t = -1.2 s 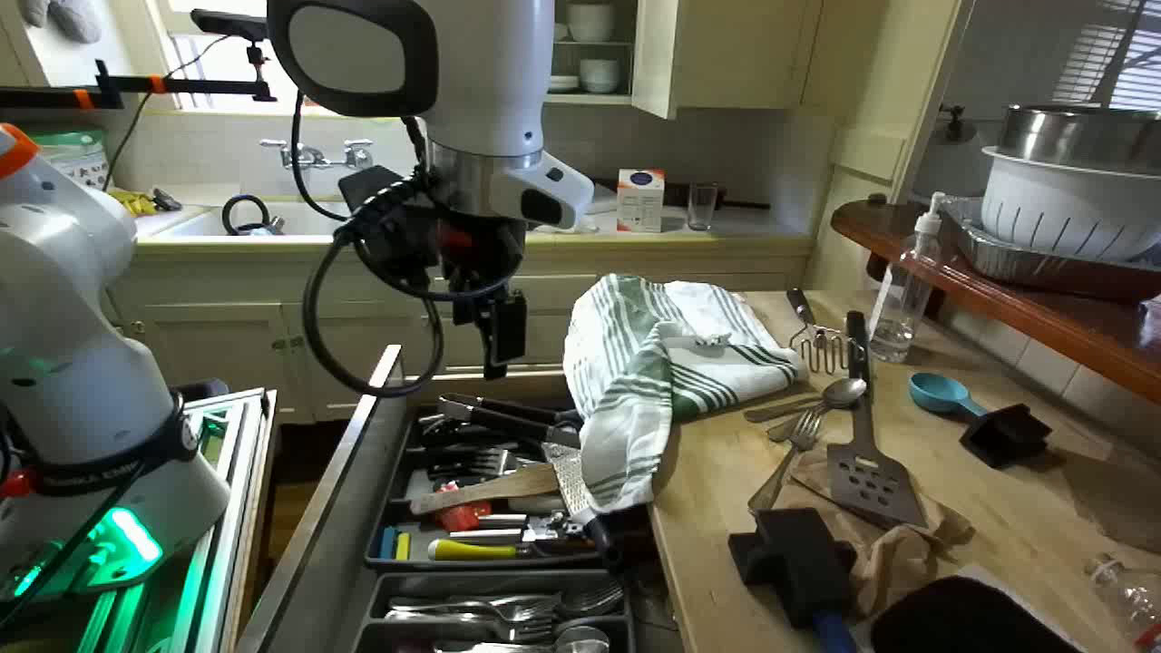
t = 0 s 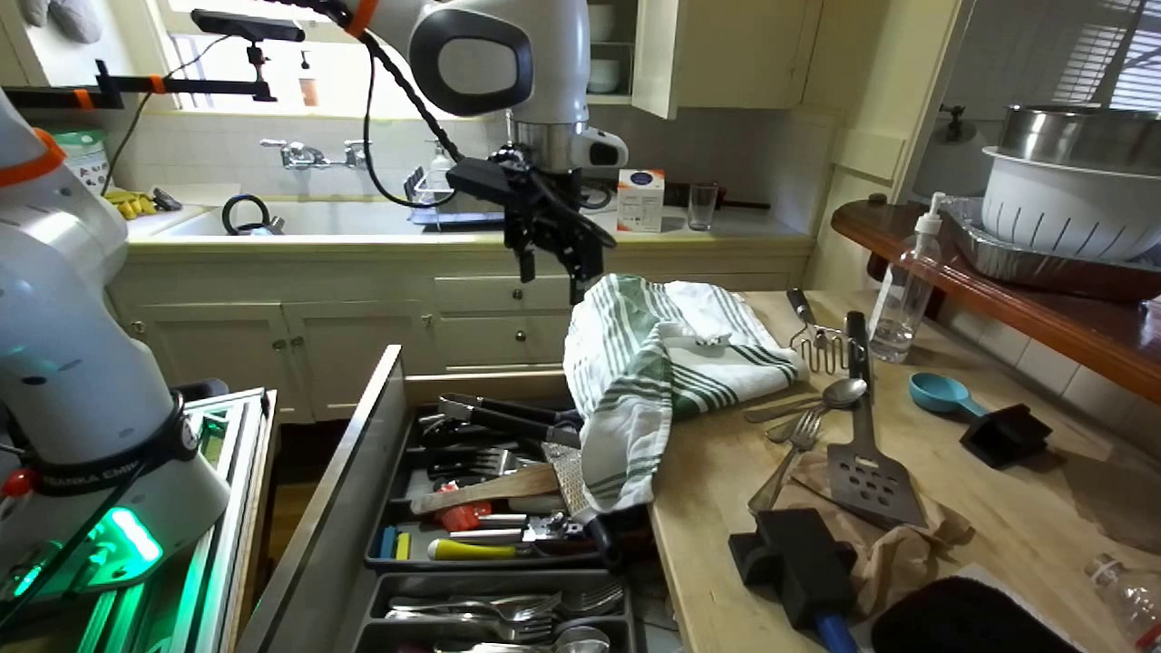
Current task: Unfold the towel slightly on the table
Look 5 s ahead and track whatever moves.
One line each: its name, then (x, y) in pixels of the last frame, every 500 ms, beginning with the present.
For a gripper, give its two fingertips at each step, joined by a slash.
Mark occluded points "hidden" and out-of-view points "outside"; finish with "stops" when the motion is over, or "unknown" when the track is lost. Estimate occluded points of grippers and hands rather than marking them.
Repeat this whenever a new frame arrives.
gripper: (576, 303)/(530, 282) (676, 278)/(627, 267) (703, 296)/(655, 283) (717, 310)/(667, 303) (716, 332)/(673, 321) (705, 343)/(672, 329) (691, 349)/(668, 336) (690, 351)/(660, 330) (673, 363)/(653, 347) (674, 338)/(670, 335) (721, 349)/(719, 348)

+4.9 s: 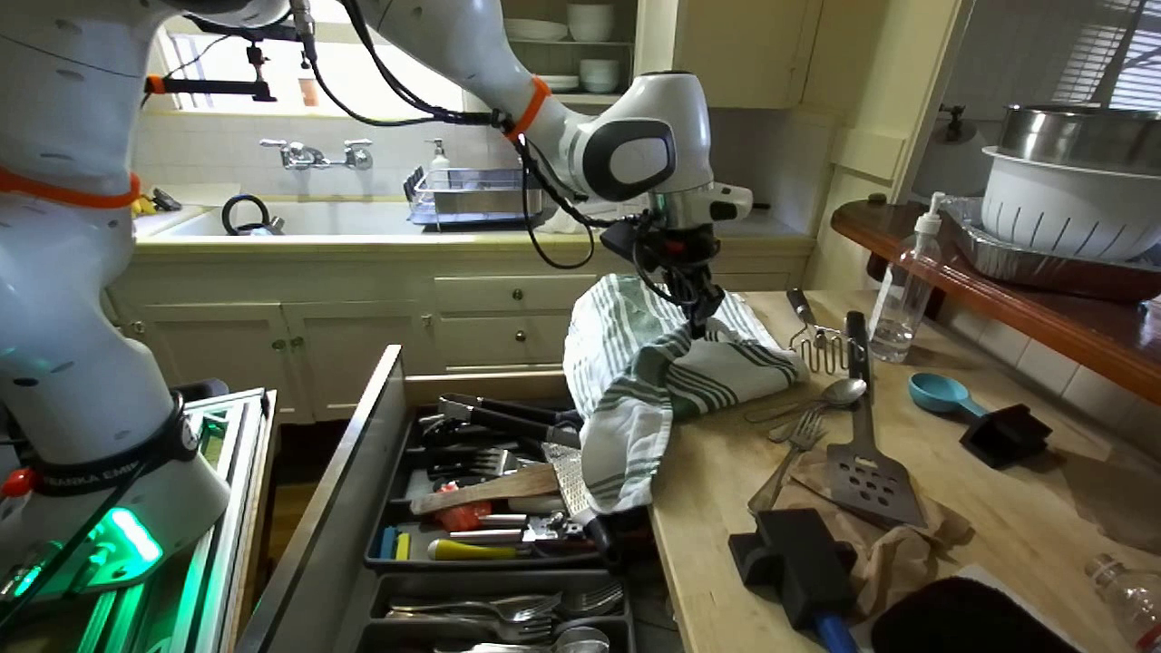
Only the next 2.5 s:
white and green striped towel: (669, 368) (671, 370) (698, 411) (711, 428) stops
gripper: (698, 337)/(697, 336) (741, 357)/(739, 356) (822, 422)/(817, 419) (772, 413)/(751, 394) (732, 326)/(709, 303) (709, 290)/(688, 260)

